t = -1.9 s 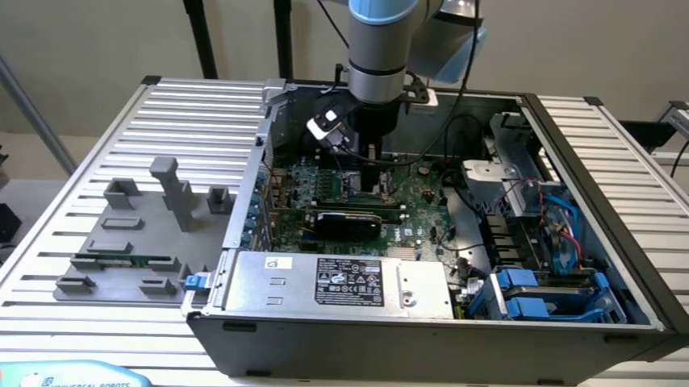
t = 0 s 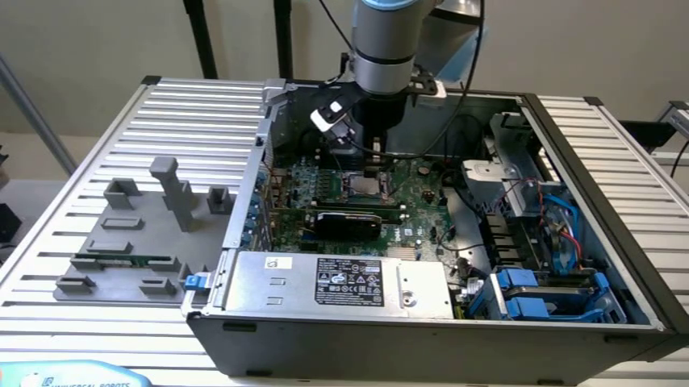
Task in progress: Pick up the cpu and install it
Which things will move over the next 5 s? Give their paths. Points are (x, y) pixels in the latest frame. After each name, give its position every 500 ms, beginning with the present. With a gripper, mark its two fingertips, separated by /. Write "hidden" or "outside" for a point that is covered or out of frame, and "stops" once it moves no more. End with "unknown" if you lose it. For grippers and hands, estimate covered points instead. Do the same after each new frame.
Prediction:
gripper: (370, 177)/(370, 176) (376, 172)/(376, 172) (384, 167)/(384, 167) (395, 162)/(394, 162) (405, 158)/(405, 158) (417, 159)/(417, 159) (422, 162)/(422, 162) (424, 165)/(423, 164) (422, 167)/(422, 167) stops

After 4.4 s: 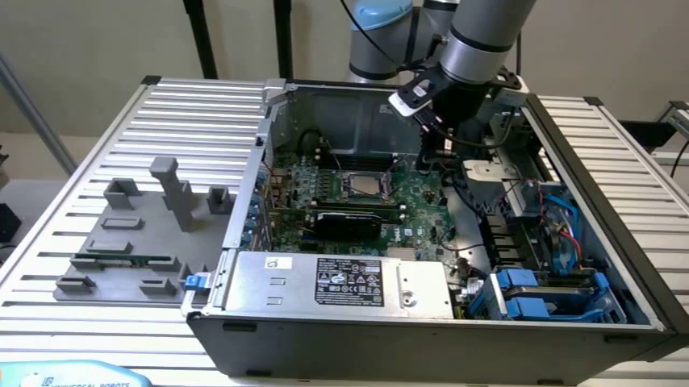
metal CPU socket cover: (390, 174) (390, 174) (389, 174) (387, 174) (385, 173) (381, 175) (375, 179) (368, 183) stops
gripper: (422, 169)/(422, 169) (420, 170)/(420, 170) (417, 169)/(417, 169) (410, 169)/(410, 169) (401, 169)/(401, 169) (391, 169)/(391, 169) (380, 169)/(380, 169) (369, 170)/(369, 170) (357, 171)/(357, 170) (348, 172)/(348, 172) (346, 175)/(346, 174)

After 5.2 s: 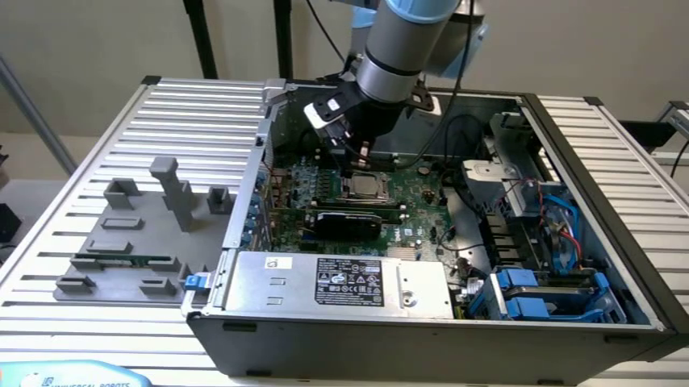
gripper: (346, 176)/(346, 176) (345, 180)/(345, 179) (344, 183)/(344, 182) (343, 185)/(343, 185) (343, 187)/(343, 187) (342, 187)/(342, 187) (341, 183)/(341, 183) (339, 178)/(339, 178) (331, 176)/(331, 176) (322, 175)/(322, 174) (313, 173)/(313, 173)

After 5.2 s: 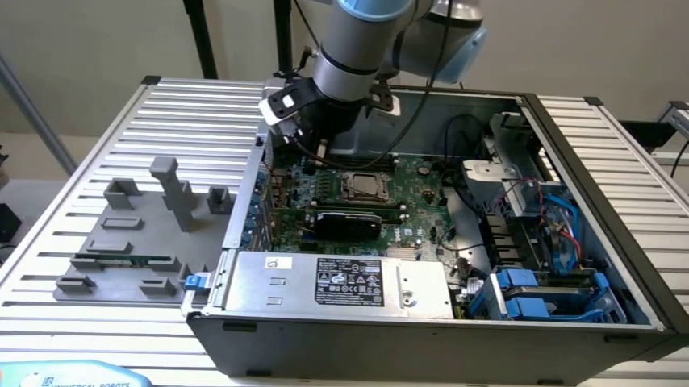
gripper: (309, 173)/(309, 173) (303, 172)/(303, 172) (303, 171)/(303, 170) (304, 170)/(304, 169) (306, 168)/(306, 168) (307, 167)/(307, 167) (308, 165)/(308, 165) (309, 163)/(309, 163) (310, 161)/(310, 160) stops

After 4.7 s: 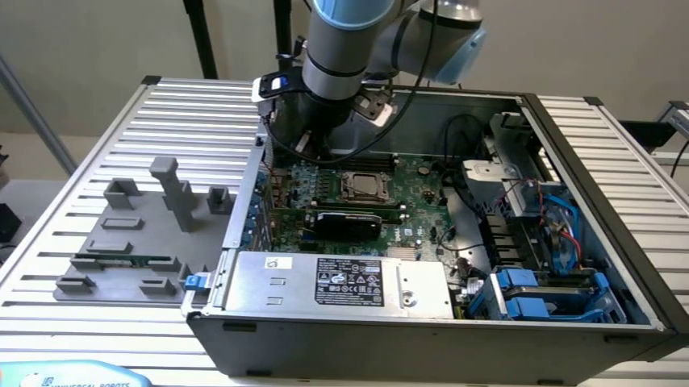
gripper: (312, 157)/(312, 157) (313, 155)/(314, 155) (315, 152)/(315, 152) (316, 149)/(316, 149) (318, 147)/(318, 147) (320, 145)/(320, 145) (325, 143)/(326, 143) (336, 143)/(336, 142) (349, 143)/(349, 142) (352, 147)/(353, 147) (351, 151)/(351, 151)

